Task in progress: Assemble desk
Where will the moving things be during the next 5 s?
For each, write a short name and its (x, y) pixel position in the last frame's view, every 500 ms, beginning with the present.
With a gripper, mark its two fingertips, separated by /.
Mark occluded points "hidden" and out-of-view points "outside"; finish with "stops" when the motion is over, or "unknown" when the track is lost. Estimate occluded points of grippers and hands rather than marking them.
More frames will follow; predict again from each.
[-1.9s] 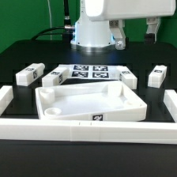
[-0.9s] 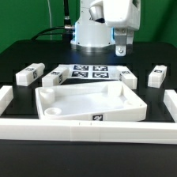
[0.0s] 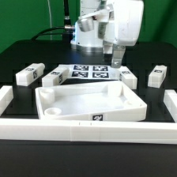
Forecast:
white square tabletop: (88, 103) (88, 103) (88, 103) (88, 103) (85, 102) (83, 102) (84, 102) (101, 102) (116, 102) (121, 104) (119, 107)
gripper: (115, 66)/(108, 62) (109, 67)/(102, 63) (93, 80)/(88, 73) (92, 96)/(88, 86) (91, 92)/(90, 89) (90, 91)/(90, 90) (92, 91)/(92, 90) (114, 91)/(114, 90) (129, 92)/(129, 91) (126, 93)/(126, 92) (127, 96)/(125, 93)

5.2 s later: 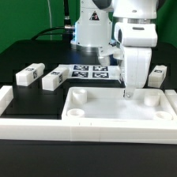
gripper: (127, 97)/(125, 91) (132, 71)/(130, 65) (135, 65)/(134, 60) (134, 62)/(141, 58) (129, 63)/(143, 59) (131, 62)/(153, 59) (129, 62)/(155, 60) (131, 61)/(158, 61) (134, 62)/(159, 64) (145, 65)/(170, 67) (139, 65)/(165, 67)

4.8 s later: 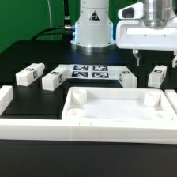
white table leg: (158, 76) (158, 76) (158, 76) (158, 76) (158, 76) (158, 76) (158, 76) (157, 75) (153, 67) (149, 62) (153, 59)
gripper: (143, 65)/(168, 67) (138, 68)/(163, 70) (140, 64)/(166, 67) (135, 69)/(160, 73) (142, 71)/(167, 76) (145, 73)/(169, 77) (148, 75)/(168, 78) (152, 76)/(163, 78) (146, 62)/(157, 63) (143, 61)/(155, 62) (145, 56)/(158, 57)

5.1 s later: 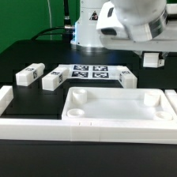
white table leg: (153, 59) (157, 55) (162, 56) (169, 55) (167, 54) (165, 56) (168, 60) (166, 63) (174, 67) (175, 68) (175, 69)
gripper: (146, 56)/(159, 57) (149, 49)/(163, 49) (155, 50)/(170, 49) (160, 37)/(175, 35) (163, 40)/outside (156, 39)/(172, 37) (157, 43)/(174, 41) (154, 46)/(171, 44) (166, 49)/outside (168, 51)/outside (169, 51)/outside

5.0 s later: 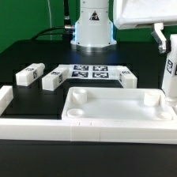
white table leg: (175, 69) (170, 74) (167, 79) (167, 82) (169, 83) (169, 85) (170, 87) (169, 86) (167, 87) stops
gripper: (169, 51)/outside (165, 53)/outside (159, 62)/(175, 61) (160, 63)/(175, 62) (162, 64)/outside (162, 69)/outside (162, 69)/outside (161, 69)/(175, 68) (158, 69)/outside (150, 69)/outside (151, 48)/outside

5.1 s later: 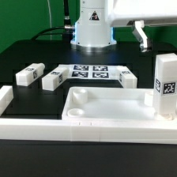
white square tabletop: (119, 108) (119, 108) (119, 108) (119, 108) (119, 108) (119, 108) (120, 106) (121, 106) (123, 108) stops
white table leg: (166, 87) (166, 87) (166, 87) (166, 87) (166, 87) (167, 87) (166, 86) (165, 87) (170, 87) stops
gripper: (151, 49)/outside (146, 55)/outside (150, 60)/outside (149, 66)/outside (152, 69)/outside (160, 68)/(175, 66) (159, 66)/outside (159, 66)/(175, 70) (168, 66)/outside (160, 64)/outside (156, 67)/outside

